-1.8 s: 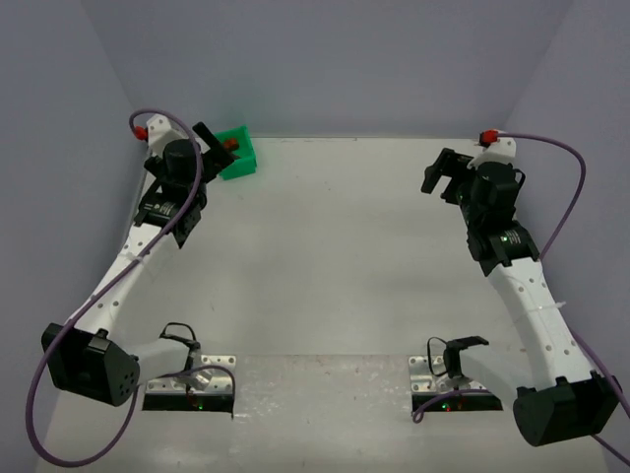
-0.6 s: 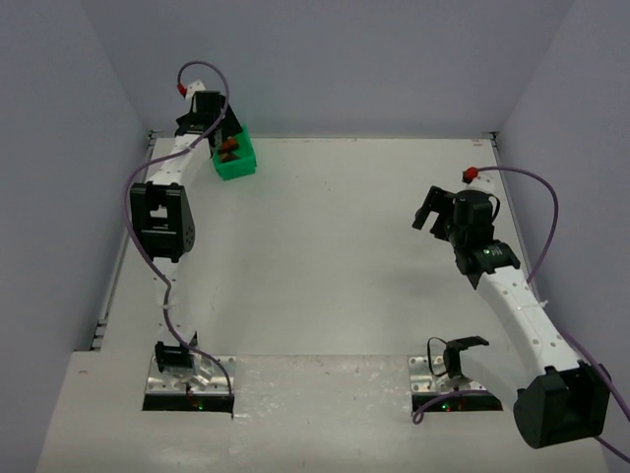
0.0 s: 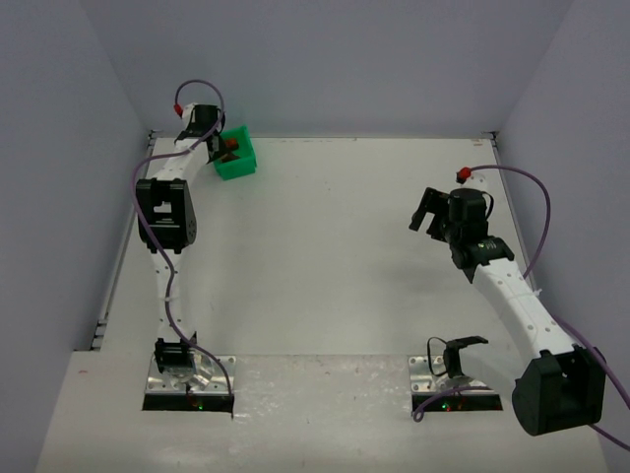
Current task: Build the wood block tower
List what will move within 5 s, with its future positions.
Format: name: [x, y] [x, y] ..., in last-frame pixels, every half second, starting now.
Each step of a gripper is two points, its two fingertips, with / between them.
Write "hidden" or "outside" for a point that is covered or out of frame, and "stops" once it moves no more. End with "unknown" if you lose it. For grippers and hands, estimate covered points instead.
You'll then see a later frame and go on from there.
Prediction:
green plastic bin: [232, 153] [230, 152] [256, 168] [283, 186] [291, 216] [284, 219] [277, 223] [272, 225] [276, 221] [280, 219] [276, 200]
dark brown arch block: [228, 157] [229, 153] hidden hidden hidden hidden hidden hidden hidden [337, 227] [337, 227]
small red-orange cube: [226, 145] [224, 141] hidden hidden hidden hidden hidden hidden hidden [304, 212] [304, 212]
small red-orange cube: [232, 143] [231, 144] hidden hidden hidden hidden hidden hidden hidden [312, 206] [313, 208]
robot's left gripper: [203, 159]/[215, 153] [210, 155]/[212, 155] [221, 150]/[222, 150] [269, 185]/[271, 186] [284, 227]/[285, 227] [278, 225]/[279, 226] [282, 223]/[282, 224] [281, 220]/[281, 221] [283, 217]/[283, 218] [290, 213]/[289, 214] [272, 189]/[272, 191]
robot's right gripper: [416, 215]/[447, 226] [421, 212]/[453, 224] [418, 227]/[448, 238] [417, 241]/[447, 251] stops

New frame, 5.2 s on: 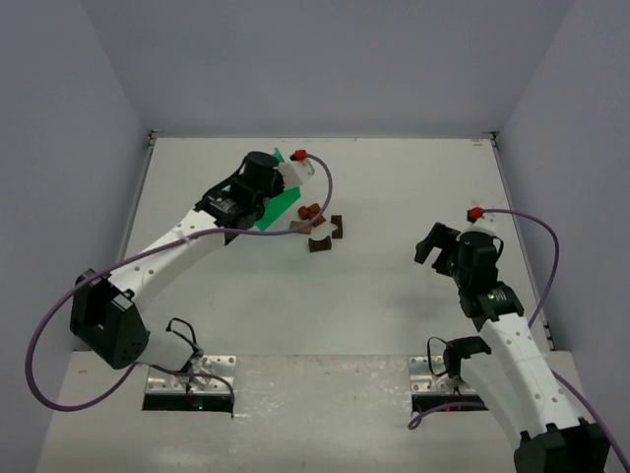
green plastic bin: [274, 190] [246, 188] [219, 186] [197, 188] stops
dark brown arch block: [320, 244] [320, 244] [320, 244] [320, 244] [320, 244] [320, 244] [320, 244] [320, 244] [319, 244] [322, 251] [325, 262]
robot's left gripper: [253, 173]/[254, 174] [222, 143]/[224, 143] [186, 181]/[187, 181] [177, 190]/[179, 189] [177, 193]/[188, 191] [162, 178]/[194, 165] [192, 221]/[221, 209] [192, 222]/[219, 208] [193, 220]/[219, 206] [227, 215]/[249, 212] [304, 248]/[309, 258]
robot's right gripper: [419, 243]/[449, 256] [420, 243]/[450, 256] [416, 245]/[445, 257] [411, 247]/[441, 257] [409, 248]/[439, 257] [366, 253]/[396, 250] [324, 237]/[347, 233] [327, 239]/[337, 237] [330, 241]/[333, 240] [332, 246]/[333, 245] [336, 256]/[337, 255]

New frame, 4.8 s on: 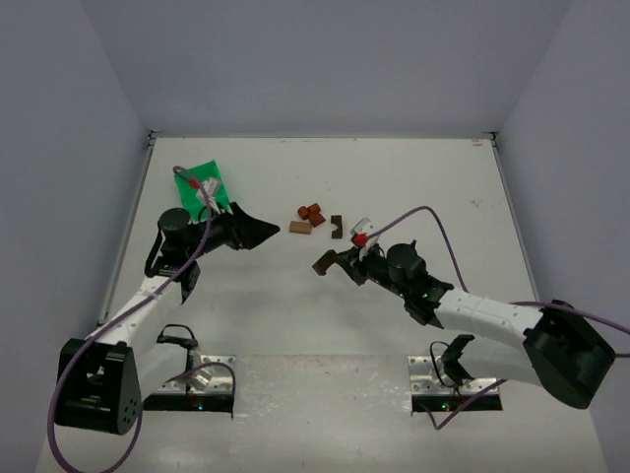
robot's left gripper: [265, 225]/[280, 230] [319, 260]/[317, 273] [321, 263]/[318, 272] [323, 264]/[319, 274] [321, 264]/[318, 270] [320, 263]/[318, 268] [316, 229]/[320, 233] [309, 264]/[315, 271] [311, 273]/[314, 280] [309, 268]/[314, 282] [298, 253]/[312, 284]
robot's right gripper: [335, 258]/[335, 257] [339, 250]/[339, 248] [336, 255]/[336, 254] [332, 256]/[333, 255] [333, 254]/[333, 253] [328, 265]/[336, 245] [352, 242]/[383, 221] [405, 246]/[441, 252] [408, 250]/[444, 257] stops

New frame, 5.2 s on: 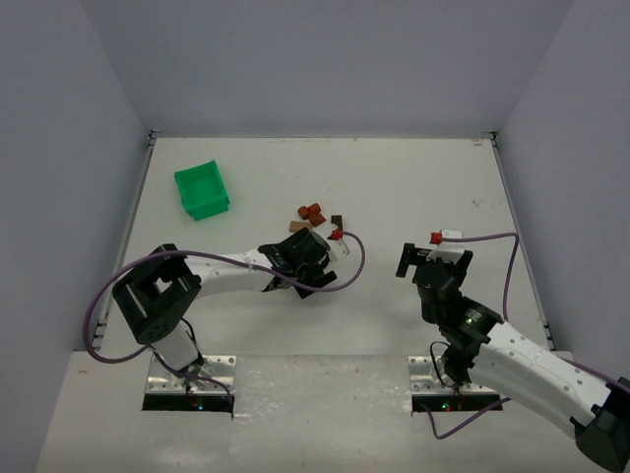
dark brown arch block: [337, 227] [337, 227] [337, 227] [337, 227] hidden hidden [332, 230] [324, 233] [325, 245] [326, 248] [328, 251]
robot's left gripper: [292, 251]/[307, 280] [285, 244]/[302, 273] [279, 230]/[302, 256] [218, 197]/[253, 191] [222, 210]/[254, 202] [228, 210]/[259, 203] [238, 208]/[269, 204] [290, 224]/[306, 235] [314, 240]/[323, 253] [321, 243]/[325, 248] [323, 243]/[326, 250]
robot's right gripper: [407, 250]/[443, 256] [407, 251]/[443, 257] [399, 255]/[435, 257] [338, 234]/[368, 232] [327, 238]/[351, 235] [328, 233]/[344, 229] [332, 238]/[341, 234] [327, 245]/[332, 236] [325, 257]/[328, 246] [325, 258]/[328, 248] [326, 272]/[333, 247]

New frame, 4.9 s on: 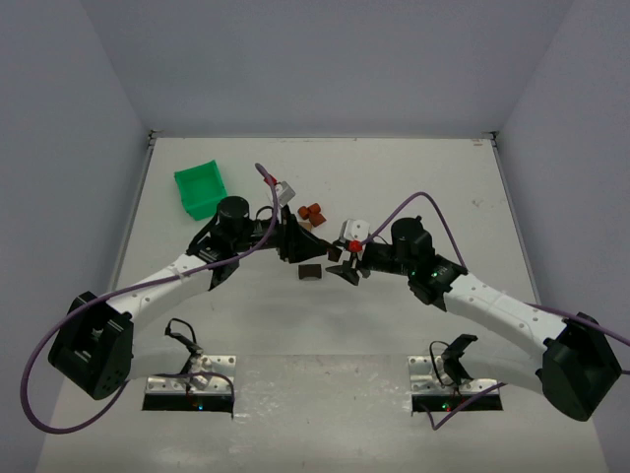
dark brown arch block: [329, 249] [323, 260] [319, 267] [320, 269] [320, 268] [332, 265] [344, 267] [345, 271] [340, 269] [336, 270] [332, 270]
robot's left gripper: [323, 243]/[326, 250] [321, 249]/[320, 262] [318, 262]/[315, 275] [318, 263]/[315, 277] [318, 263]/[314, 277] [301, 231]/[309, 272] [276, 227]/[304, 230] [262, 228]/[289, 227] [268, 225]/[292, 230] stops
robot's right gripper: [325, 268]/[332, 248] [328, 279]/[339, 246] [322, 282]/[326, 251] [322, 285]/[322, 259] [319, 274]/[318, 269] [339, 269]/[341, 262] [345, 276]/[347, 268] [345, 277]/[346, 269] [340, 273]/[340, 266] [336, 275]/[335, 268] [332, 275]/[332, 268]

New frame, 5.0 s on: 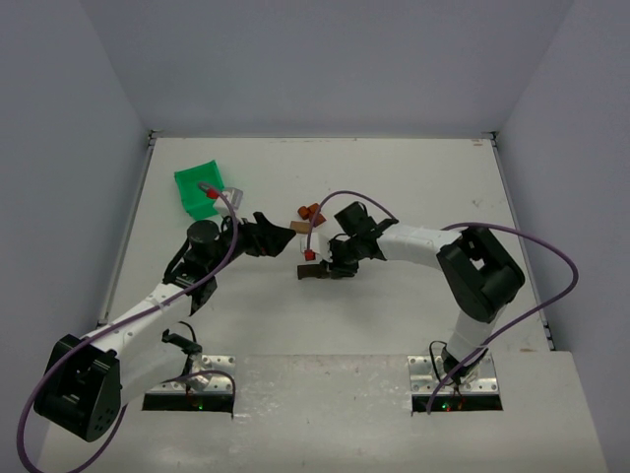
robot's left gripper: [271, 226]/[294, 232] [272, 226]/[295, 233] [273, 226]/[296, 234] [274, 228]/[296, 236] [275, 229]/[297, 238] [276, 230]/[297, 238] [276, 230]/[297, 239] [276, 229]/[298, 238] [277, 230]/[298, 239] [267, 233]/[291, 233] [267, 266]/[268, 266]
robot's right gripper: [332, 275]/[332, 268] [332, 275]/[331, 268] [331, 278]/[331, 268] [330, 280]/[330, 265] [327, 279]/[327, 263] [325, 278]/[326, 261] [324, 276]/[324, 260] [323, 282]/[322, 266] [322, 283]/[321, 265] [325, 270]/[334, 235] [383, 258]/[390, 257]

